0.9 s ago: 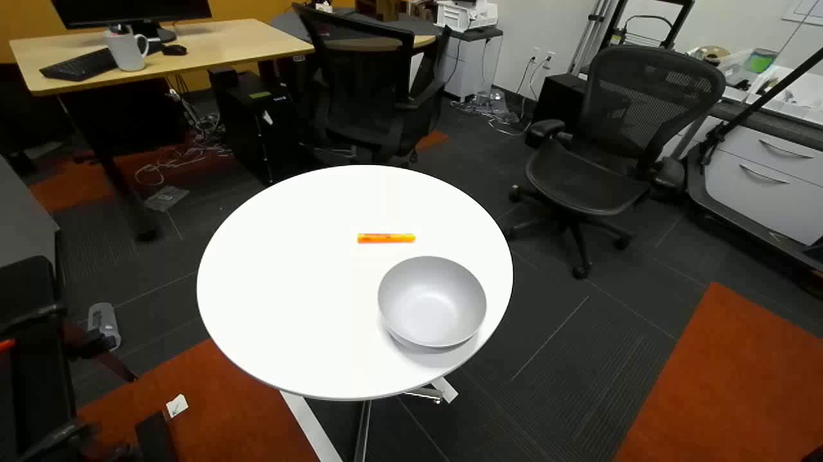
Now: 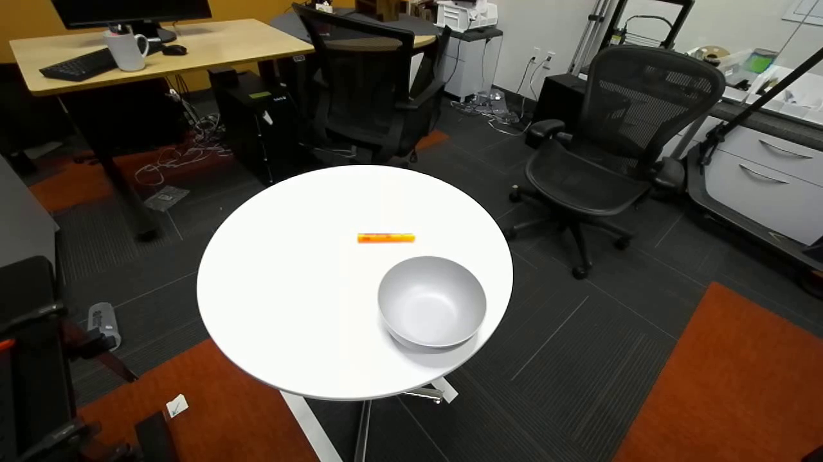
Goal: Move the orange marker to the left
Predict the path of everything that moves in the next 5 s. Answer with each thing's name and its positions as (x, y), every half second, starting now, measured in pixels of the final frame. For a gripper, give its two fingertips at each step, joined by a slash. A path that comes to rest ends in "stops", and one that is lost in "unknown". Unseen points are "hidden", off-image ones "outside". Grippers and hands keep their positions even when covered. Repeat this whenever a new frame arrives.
gripper: outside (146, 65)/(162, 32) (254, 119)/(264, 88) (302, 163)/(309, 133) (340, 197)/(345, 168) (348, 205)/(353, 177) (350, 212)/(356, 183) (371, 230)/(374, 200) (381, 242)/(383, 213) (384, 248)/(385, 225) (388, 245)/(388, 238)

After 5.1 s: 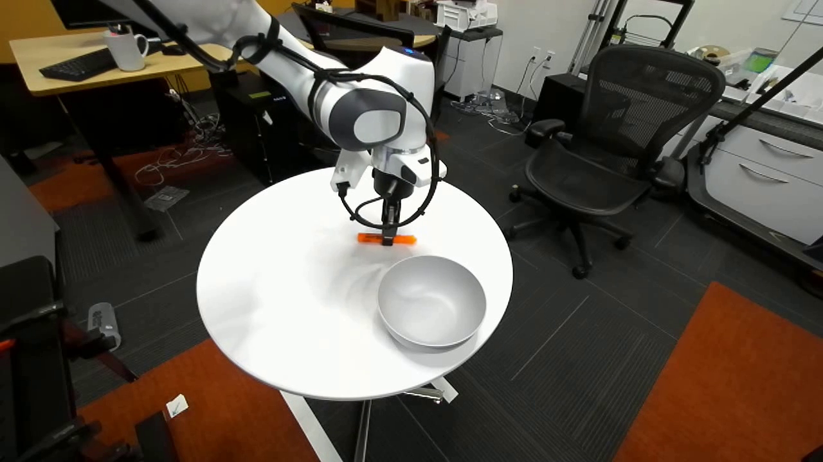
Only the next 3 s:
orange marker: (387, 239) (372, 218) (343, 201) (338, 197) stops
gripper: (388, 243)/(389, 238) (374, 223)/(375, 217) (345, 205)/(346, 201) (337, 201)/(337, 194) (337, 190)/(336, 171) (312, 155)/(315, 132) (297, 145)/(301, 121)

